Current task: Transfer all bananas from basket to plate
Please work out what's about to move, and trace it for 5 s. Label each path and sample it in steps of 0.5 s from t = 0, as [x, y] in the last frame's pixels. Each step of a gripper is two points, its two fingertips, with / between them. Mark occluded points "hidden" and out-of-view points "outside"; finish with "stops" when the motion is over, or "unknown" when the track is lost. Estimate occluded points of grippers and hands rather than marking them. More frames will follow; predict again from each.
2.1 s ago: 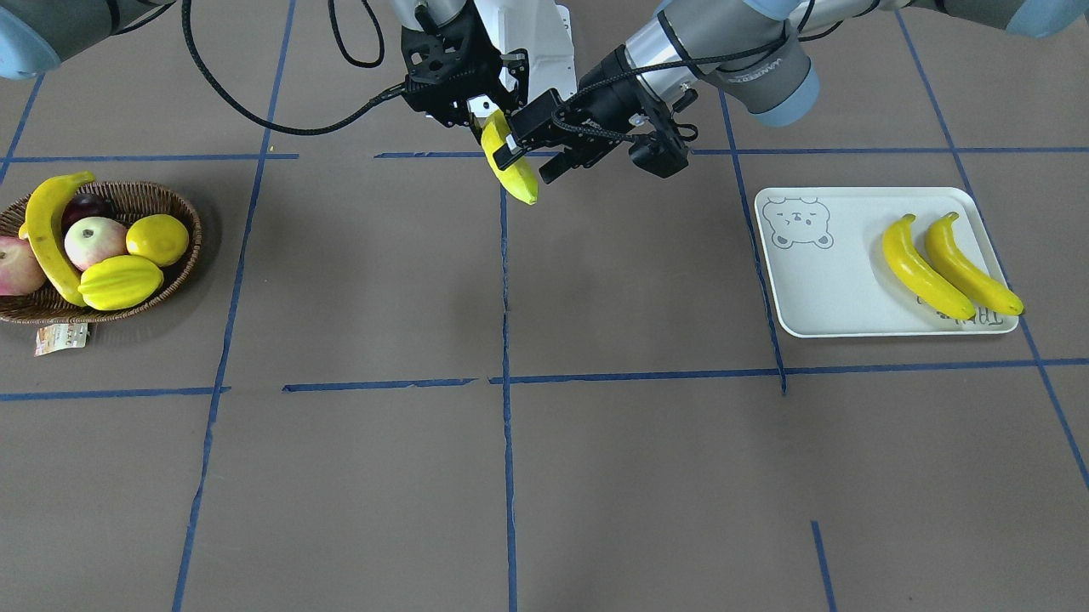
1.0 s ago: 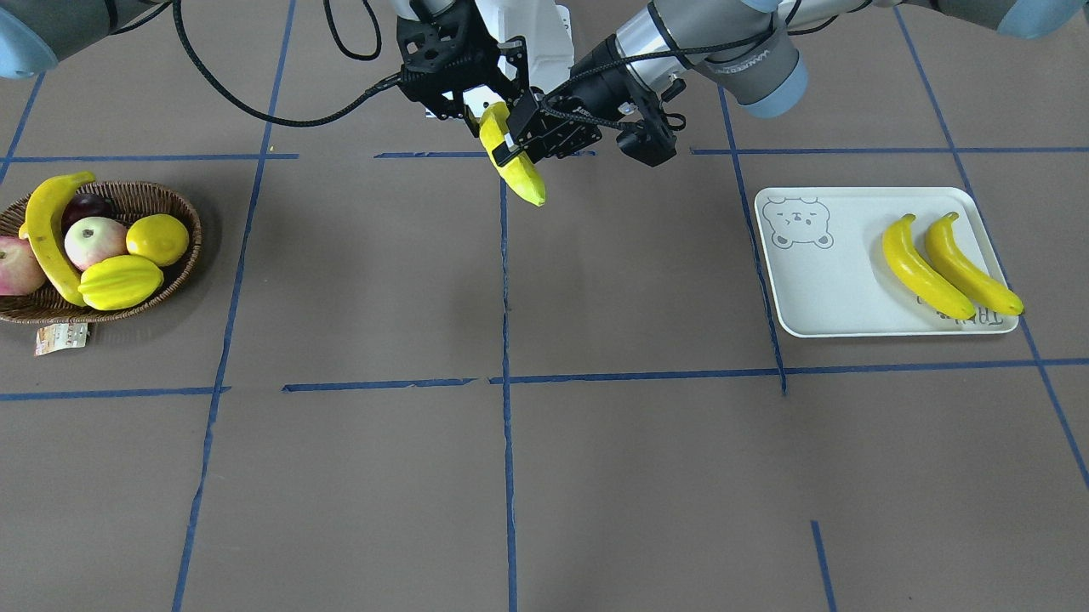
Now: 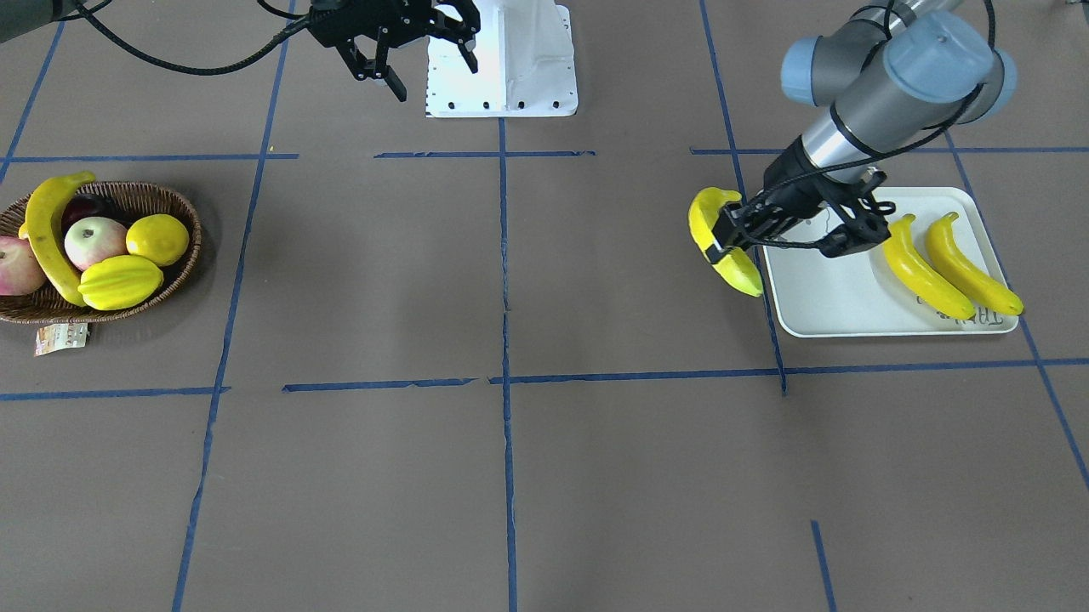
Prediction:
greenish-yellow banana: [720, 245] [774, 253] [828, 260] [873, 267] stops
golden-yellow banana: [48, 235] [48, 235] [48, 235] [48, 235] [48, 235] [48, 235] [48, 235] [48, 235] [48, 235] [43, 237] [22, 246]
robot's left gripper: [722, 253]/[704, 256] [847, 267]/[829, 272] [883, 266]/[859, 276] [888, 258]/[840, 274] [862, 262]/[813, 275] [844, 264]/[796, 277] [839, 262]/[792, 274] stops
robot's right gripper: [476, 71]/[410, 98] [442, 96]/[375, 118] [428, 106]/[361, 125] [341, 127]/[272, 141] [198, 145]/[133, 157] [80, 188]/[30, 188] [51, 207]/[7, 197] [47, 206]/[4, 191] [68, 205]/[23, 191] [71, 205]/[38, 196] [35, 208]/[14, 202]

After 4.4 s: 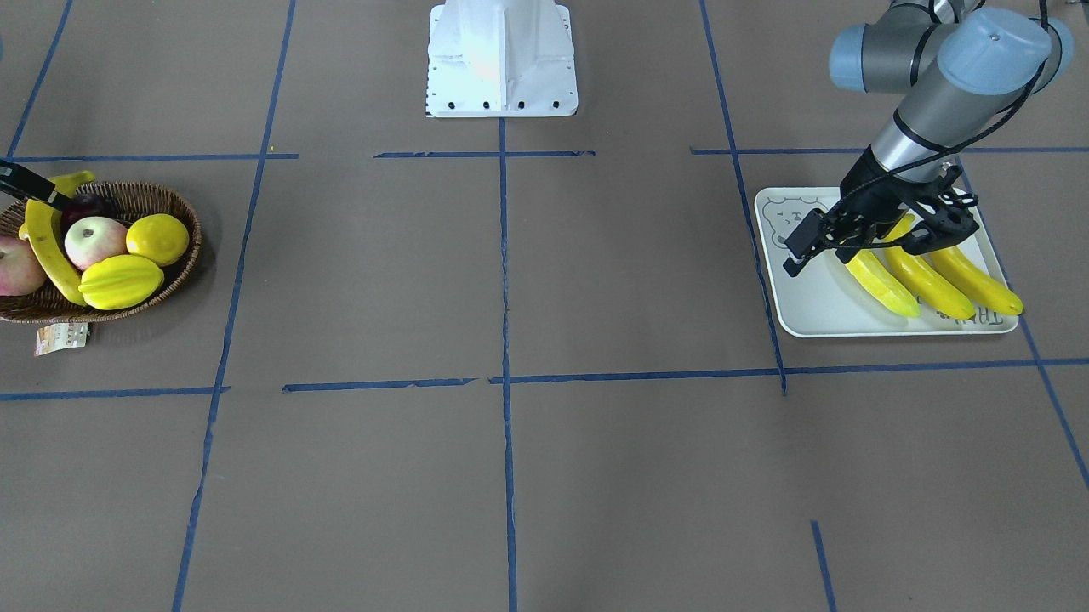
golden-yellow banana: [48, 235] [27, 244] [7, 253] [108, 248] [253, 239] [397, 230] [466, 215] [489, 198] [504, 187] stops
robot's left gripper: [838, 260]/[790, 272] [838, 260]/[790, 272] [833, 260]/[785, 271] [793, 257]/[744, 263] [702, 236]/[657, 242] [635, 206]/[595, 213] [586, 194]/[545, 200] [541, 178]/[499, 182] [530, 178]/[488, 182] [531, 190]/[488, 195] [510, 197]/[494, 199]
robot's right gripper: [71, 205]/[30, 193] [52, 206]/[31, 201] outside [112, 236]/[84, 242] [267, 243]/[233, 250] [415, 207]/[381, 209] [484, 166]/[452, 169] [501, 153]/[469, 157] stops

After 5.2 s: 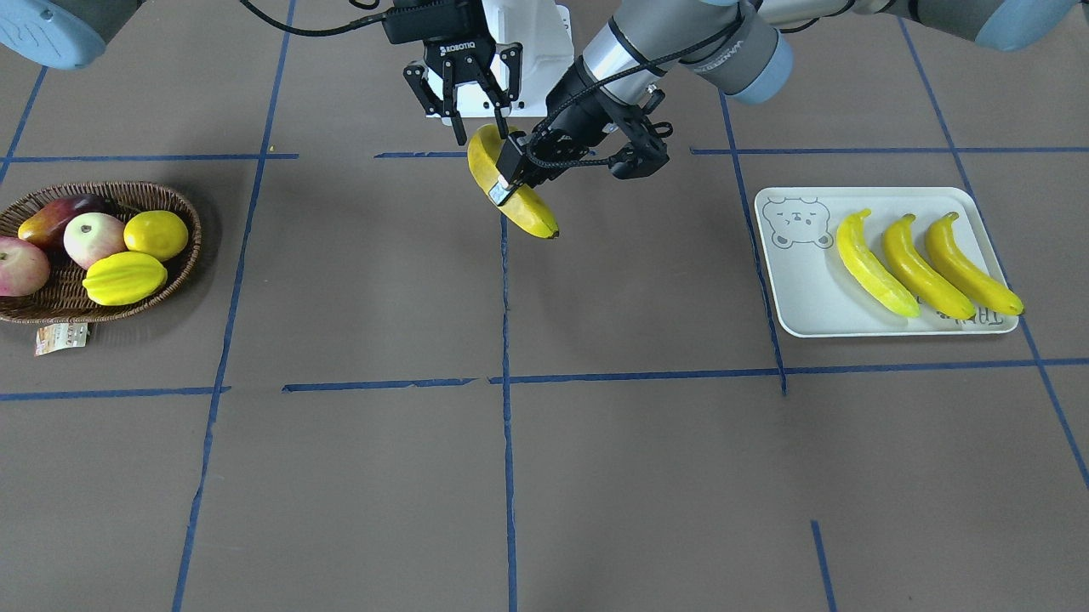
golden-yellow banana: [507, 187] [515, 193] [604, 221] [705, 253] [764, 262] [817, 268] stops
robot's left gripper: [511, 198]/[496, 200] [517, 204]/[502, 207] [580, 236]/[564, 240] [706, 266]/[690, 272] [821, 273]/[805, 280] [850, 272]/[826, 282] [866, 264]/[821, 280] [917, 260]/[870, 271] [1041, 257]/[989, 259] outside outside
robot's right gripper: [505, 141]/[470, 147] [513, 107]/[445, 122] [466, 65]/[398, 86] [412, 91]/[341, 107] [284, 167]/[201, 176] [122, 222]/[29, 234] [21, 240]/outside outside outside outside outside

